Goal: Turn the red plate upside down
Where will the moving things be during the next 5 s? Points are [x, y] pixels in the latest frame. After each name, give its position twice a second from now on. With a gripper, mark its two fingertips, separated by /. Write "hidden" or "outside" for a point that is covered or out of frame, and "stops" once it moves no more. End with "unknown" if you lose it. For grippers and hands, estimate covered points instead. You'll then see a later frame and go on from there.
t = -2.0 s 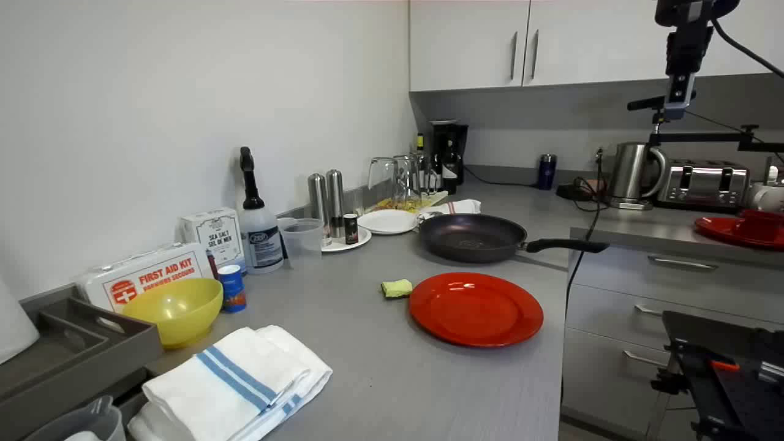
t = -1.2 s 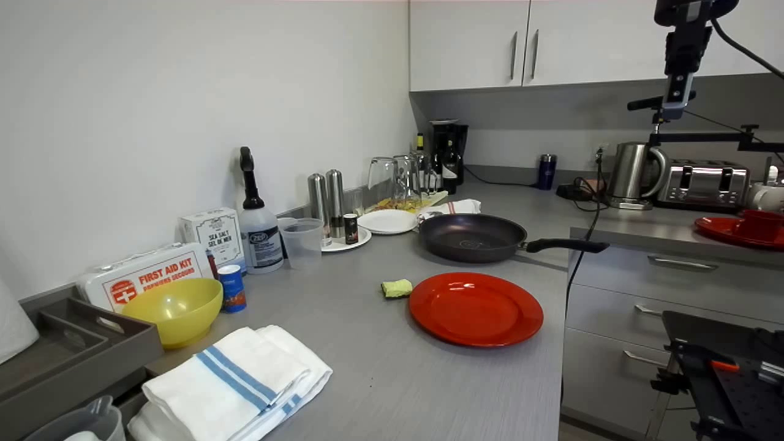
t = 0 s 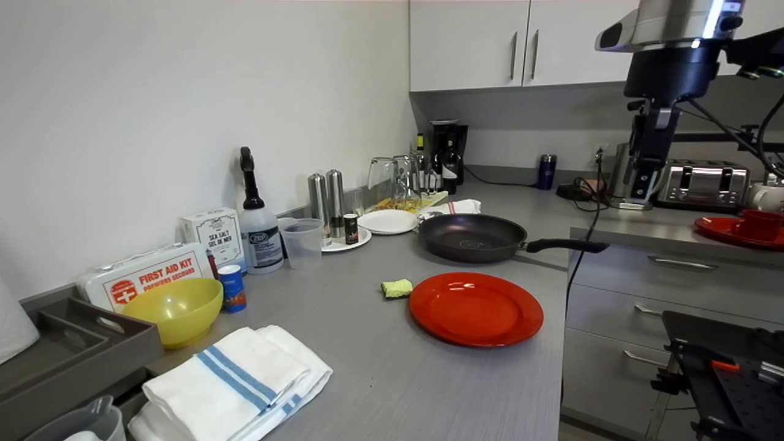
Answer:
gripper: [629, 184]/[632, 201] [637, 197]/[645, 222] [618, 189]/[617, 209] [578, 204]/[554, 220] [502, 227]/[454, 242] [449, 238]/[401, 257] [448, 240]/[408, 265] [462, 245]/[425, 274] [461, 259]/[424, 288] [459, 284]/[423, 310] [467, 294]/[434, 320]

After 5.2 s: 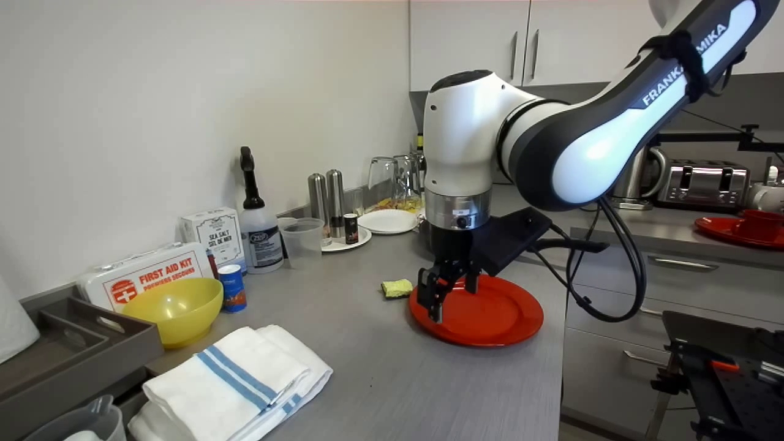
gripper: [468, 292]/[436, 319] [470, 315]/[443, 356] [465, 308]/[440, 354] [462, 289]/[437, 332] [463, 288]/[442, 333] [470, 309]/[450, 355] [470, 312]/[451, 358] [465, 307]/[448, 354] [469, 316]/[452, 364] [470, 303]/[453, 348] [472, 301]/[456, 346]

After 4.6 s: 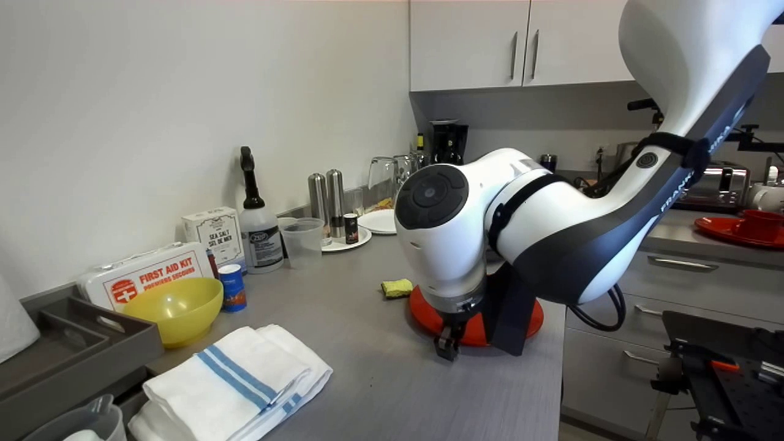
gripper: [470, 302]/[454, 347] [473, 300]/[456, 346] [473, 300]/[457, 346] [473, 302]/[458, 345] [469, 316]/[463, 334] [466, 324]/[466, 326] [475, 338]/[472, 346] [479, 301]/[465, 332] [486, 269]/[471, 306] [496, 326]/[479, 377] [492, 321]/[475, 370]

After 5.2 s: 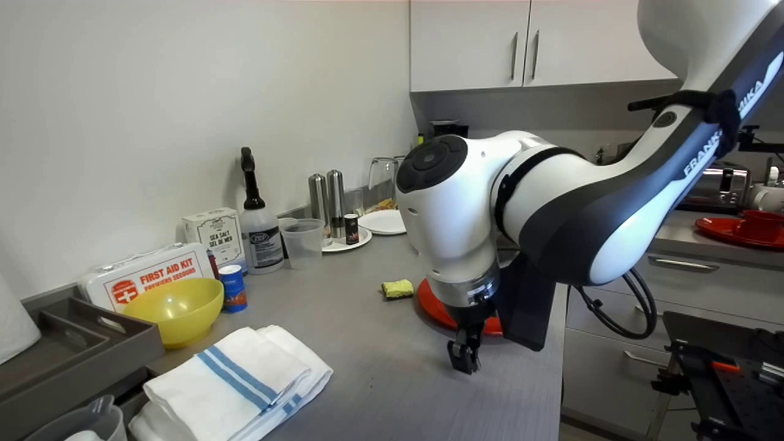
gripper: [488, 315]/[472, 363] [483, 317]/[471, 367] [474, 311]/[464, 361] [472, 302]/[463, 352] [482, 299]/[470, 348] [490, 306]/[475, 355] [498, 318]/[478, 366] [496, 316]/[475, 363] [493, 327]/[470, 374] stops

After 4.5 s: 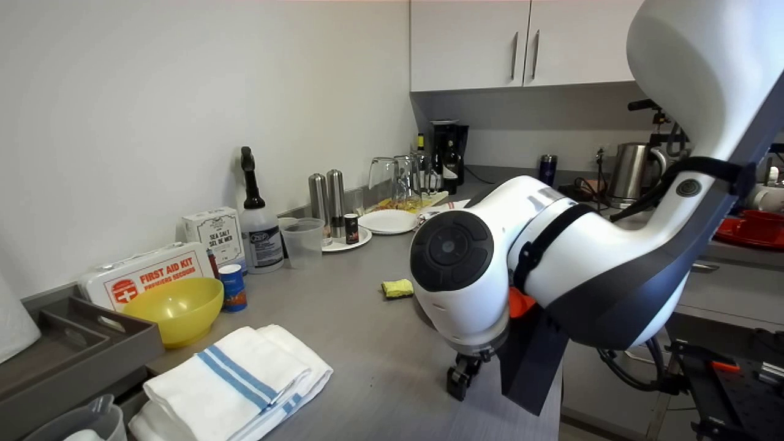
red plate: [481, 300] [481, 300] [481, 300] [481, 300] [481, 300] [484, 297] [490, 290] [493, 285] [494, 283] [486, 280] [474, 277]
gripper: [493, 327]/[470, 374] [493, 327]/[470, 374] [492, 323]/[469, 368] [489, 306]/[465, 347] [487, 300]/[463, 338] [485, 295]/[463, 329] [480, 308]/[471, 321] [478, 300]/[475, 305] [478, 299]/[475, 304] [467, 291]/[465, 295] [450, 275]/[448, 277]

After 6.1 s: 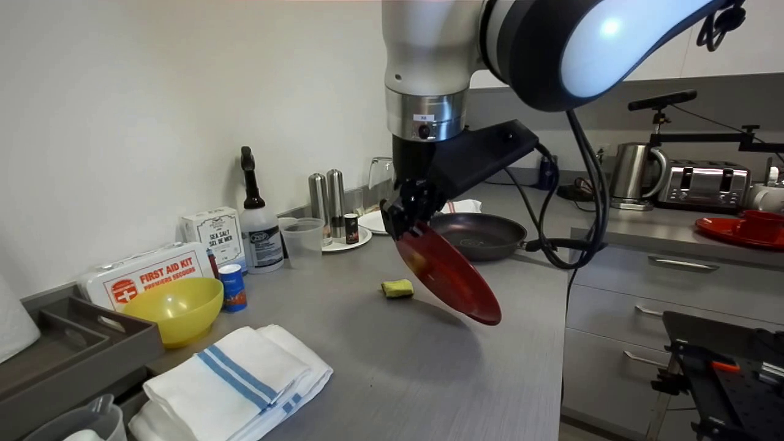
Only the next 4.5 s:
red plate: [446, 274] [432, 288] [428, 311] [424, 329] [430, 338] [433, 349] [430, 367] [424, 385] [421, 389] [421, 402]
gripper: [419, 236]/[416, 237] [405, 240]/[402, 242] [400, 254]/[396, 255] [395, 264]/[391, 265] [404, 265]/[401, 265] [412, 262]/[409, 262] [445, 311]/[443, 311] [448, 316]/[446, 317] [449, 312]/[448, 314] [455, 318]/[453, 319]

